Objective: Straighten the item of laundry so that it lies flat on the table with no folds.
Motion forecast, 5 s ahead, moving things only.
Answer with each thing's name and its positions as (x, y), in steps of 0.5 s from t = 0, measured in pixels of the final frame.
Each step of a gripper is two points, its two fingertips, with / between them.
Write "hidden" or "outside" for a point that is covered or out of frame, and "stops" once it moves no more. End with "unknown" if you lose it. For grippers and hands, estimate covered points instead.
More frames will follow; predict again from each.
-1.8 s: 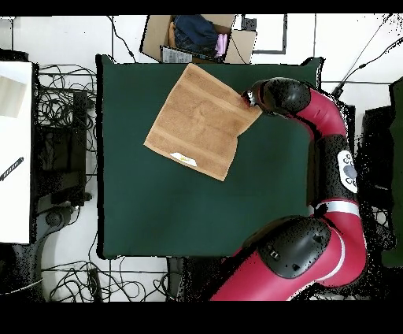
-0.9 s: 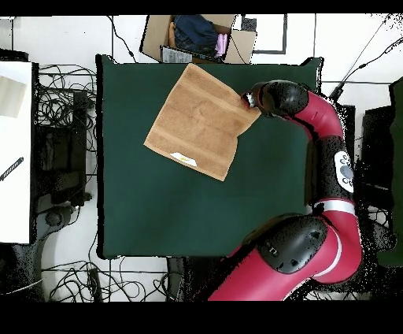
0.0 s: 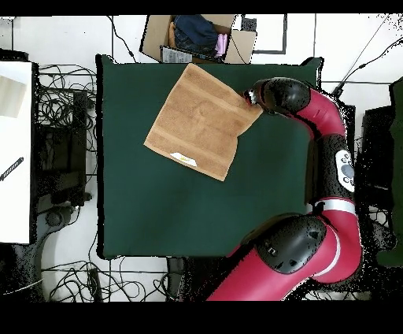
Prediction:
gripper: (246, 93)/(256, 88) (249, 88)/(260, 82) (255, 84)/(266, 77) (255, 85)/(266, 79) (246, 97)/(257, 90) (237, 107)/(247, 100) (238, 107)/(247, 99) (237, 107)/(247, 100) (238, 106)/(247, 99) (233, 108)/(243, 101) (229, 112)/(238, 105)

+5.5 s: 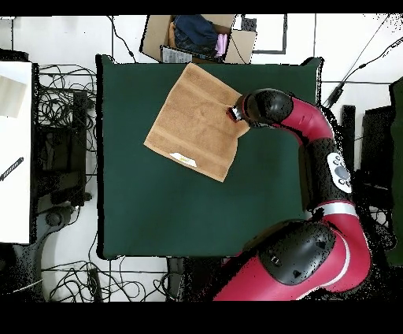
gripper: (230, 111)/(239, 105) (230, 110)/(239, 104) (230, 109)/(239, 103) (230, 108)/(240, 102) (232, 108)/(241, 101) (234, 107)/(244, 99) (241, 95)/(252, 87) (247, 96)/(258, 88) (248, 99)/(260, 91) (247, 99)/(259, 91) (241, 102)/(252, 94)

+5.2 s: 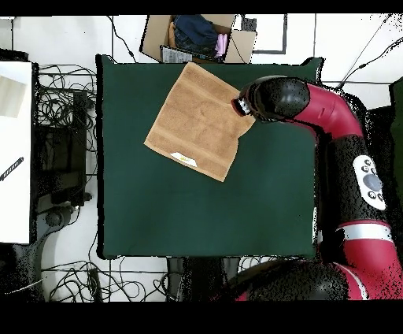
gripper: (239, 103)/(249, 95) (236, 103)/(246, 95) (235, 103)/(245, 96) (235, 103)/(245, 96) (232, 108)/(242, 100) (231, 107)/(241, 100) (234, 109)/(244, 102) (242, 103)/(253, 95) (248, 95)/(260, 86) (247, 98)/(259, 90) (244, 100)/(255, 92)

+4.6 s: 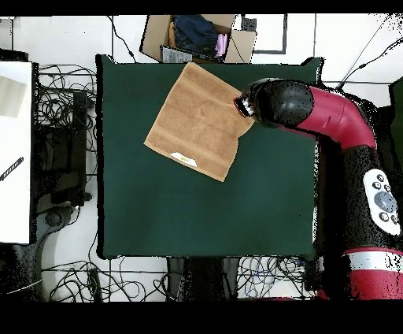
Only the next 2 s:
gripper: (246, 100)/(258, 91) (245, 100)/(256, 92) (252, 112)/(263, 104) (257, 116)/(270, 109) (257, 114)/(269, 107)

